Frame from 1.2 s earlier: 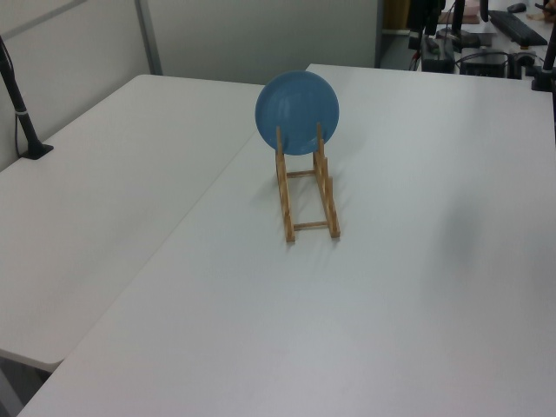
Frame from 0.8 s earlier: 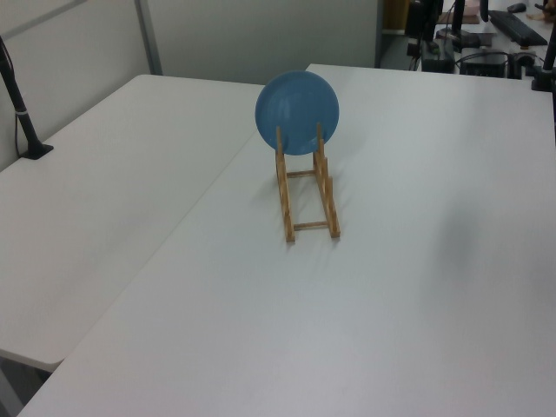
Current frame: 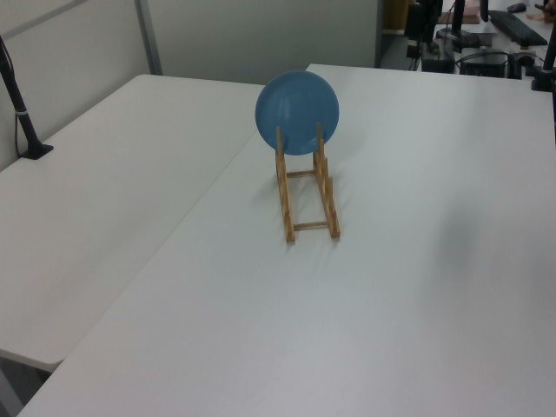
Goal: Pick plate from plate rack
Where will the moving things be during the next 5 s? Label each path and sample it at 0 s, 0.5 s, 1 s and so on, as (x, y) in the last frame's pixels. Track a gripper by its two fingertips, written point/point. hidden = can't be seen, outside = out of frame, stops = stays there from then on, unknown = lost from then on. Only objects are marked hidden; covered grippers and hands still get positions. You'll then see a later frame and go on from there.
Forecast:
blue plate: (297, 113) (297, 113) (297, 113) (297, 113) (297, 113) (297, 113) (297, 113) (297, 113) (291, 110) (282, 96) (288, 78)
gripper: (426, 42)/(413, 57) (426, 42)/(413, 57) (426, 43)/(413, 58) (423, 40)/(420, 56) (406, 24)/(407, 47) (367, 18)/(357, 37) (338, 52)/(322, 66) (321, 75)/(310, 83) (314, 80)/(311, 83) (311, 77)/(310, 78) (311, 53)/(309, 54)

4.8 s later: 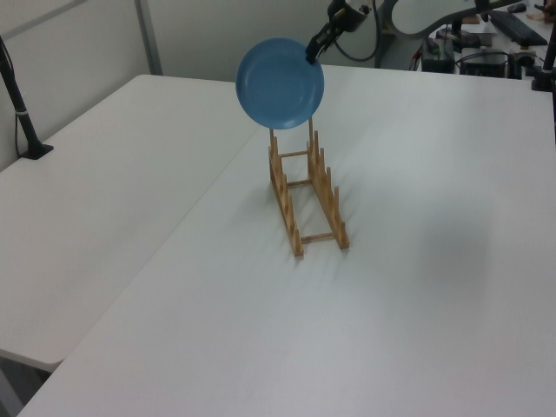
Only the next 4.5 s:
blue plate: (280, 83) (306, 73) (377, 88) (424, 119) (427, 156) (438, 158) (441, 164) stops
gripper: (310, 61)/(309, 62) (334, 50)/(332, 51) (393, 58)/(392, 59) (428, 92)/(428, 92) (429, 126)/(429, 127) (440, 133)/(440, 134) (440, 142)/(442, 150) (435, 117)/(437, 131) (435, 71)/(435, 83) (432, 54)/(421, 65)

